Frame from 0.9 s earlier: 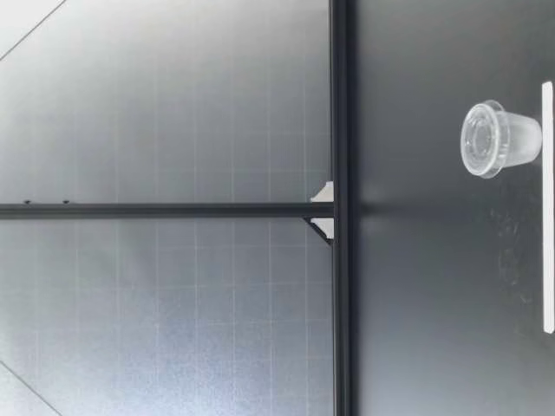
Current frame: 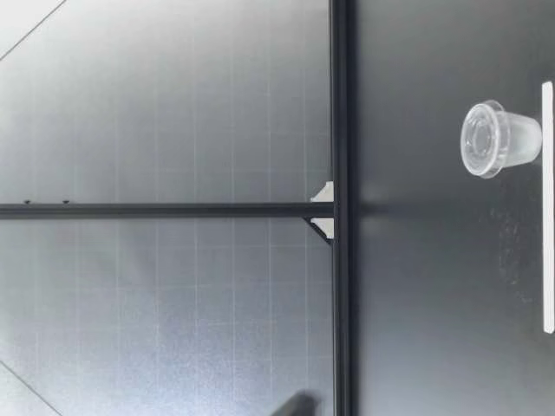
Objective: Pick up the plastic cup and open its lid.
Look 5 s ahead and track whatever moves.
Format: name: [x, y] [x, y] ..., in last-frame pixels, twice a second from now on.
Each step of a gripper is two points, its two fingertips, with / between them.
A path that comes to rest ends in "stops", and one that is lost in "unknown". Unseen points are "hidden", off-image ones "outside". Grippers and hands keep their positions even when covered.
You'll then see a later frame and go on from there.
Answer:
clear plastic cup: [508, 140] [508, 140] [508, 140] [506, 139] [502, 138] [498, 137] [503, 129] [500, 142] [444, 165] [264, 202] [199, 215]
clear plastic lid: [483, 140] [483, 140] [483, 140] [483, 138] [481, 133] [480, 129] [497, 108] [493, 125] [434, 151] [244, 191] [172, 206]
robot's left gripper: outside [400, 308]/[413, 314] [449, 246]/[504, 256] [485, 195]/[545, 194] [481, 175]/[538, 171] [487, 159]/[542, 153] [473, 141]/[526, 132] [492, 144]/[527, 138] [417, 176]/[440, 173] [186, 223]/[182, 227] [205, 215]/[201, 219]
robot's right gripper: outside [250, 43]/[250, 43] [355, 99]/[355, 99] [378, 105]/[378, 105] [422, 111]/[422, 111] [454, 94]/[454, 94] [461, 100]/[461, 100] [463, 105]/[463, 105] [209, 98]/[209, 98] [48, 60]/[40, 65] [225, 114]/[136, 135]

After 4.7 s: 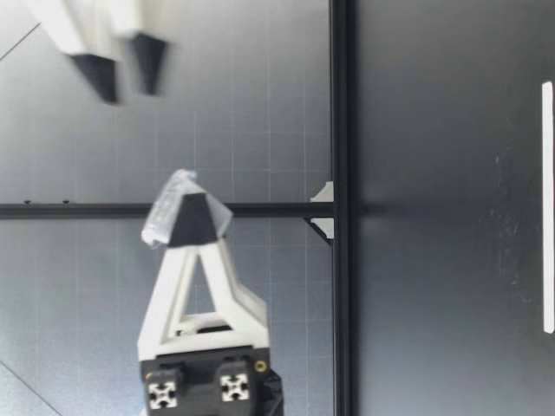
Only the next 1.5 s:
clear plastic cup: [193, 217] [203, 213] [213, 210] [224, 206]
clear plastic lid: [167, 207] [175, 206] [183, 204] [191, 203]
robot's left gripper: [202, 220]/[198, 224] [205, 215]/[200, 219] [210, 210]/[206, 214] [235, 208]/[233, 212]
robot's right gripper: [128, 66]/[65, 90] [190, 134]/[97, 138] [197, 141]/[103, 143] [107, 115]/[15, 103]

